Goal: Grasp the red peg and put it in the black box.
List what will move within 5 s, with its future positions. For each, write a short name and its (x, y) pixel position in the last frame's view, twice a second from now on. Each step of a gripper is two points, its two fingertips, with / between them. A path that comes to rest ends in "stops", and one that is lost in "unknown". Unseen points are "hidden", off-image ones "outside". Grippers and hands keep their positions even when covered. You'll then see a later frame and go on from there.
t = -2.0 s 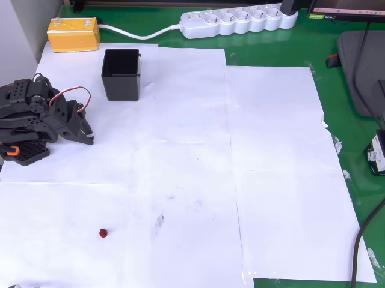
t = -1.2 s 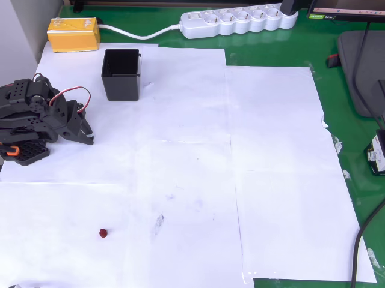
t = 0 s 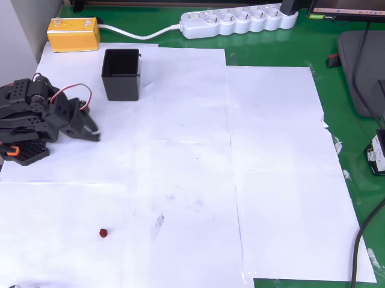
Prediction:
black robot gripper: (99, 140)/(99, 136) (127, 143)/(126, 139) (134, 149)/(134, 145) (139, 148)/(138, 144) (146, 147)/(146, 143) (153, 146)/(153, 142) (158, 146)/(157, 142) (158, 147)/(157, 143) (153, 155)/(152, 150) (142, 172)/(142, 167) (128, 194)/(129, 189)

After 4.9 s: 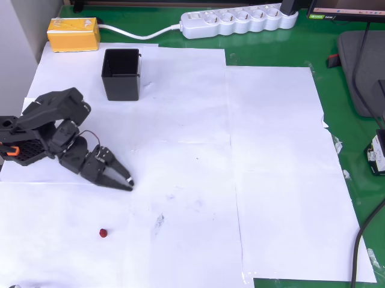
black robot gripper: (132, 190)/(133, 185) (112, 209)/(115, 205) (107, 214)/(110, 209) (98, 221)/(101, 216) (92, 226)/(100, 217) (91, 227)/(108, 209) (90, 228)/(117, 201) (90, 228)/(122, 196) (87, 231)/(121, 198) (88, 236)/(123, 203) (90, 240)/(125, 206)

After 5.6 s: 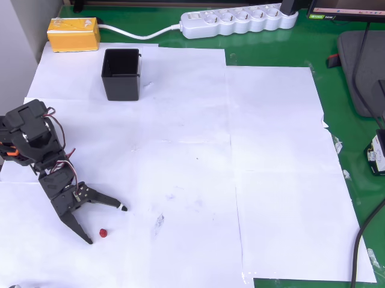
red peg: (103, 233) (103, 233) (103, 233) (103, 233) (103, 233) (103, 233) (102, 234) (102, 234) (107, 242) (132, 263) (163, 253)
black robot gripper: (92, 244)/(127, 210) (96, 241)/(130, 207) (99, 240)/(132, 205) (99, 241)/(131, 209) (99, 242)/(131, 211) (100, 241)/(114, 229) (99, 242)/(108, 235) (99, 242)/(108, 235) (105, 249)/(114, 242) (131, 270)/(139, 262) (163, 260)/(170, 251)

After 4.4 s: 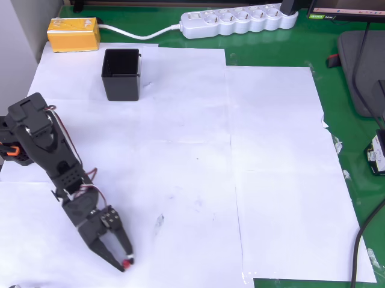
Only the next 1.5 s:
red peg: (126, 264) (159, 257) (180, 236) (179, 183)
black robot gripper: (124, 271)/(132, 263) (158, 265)/(165, 256) (181, 244)/(187, 234) (178, 190)/(183, 182)

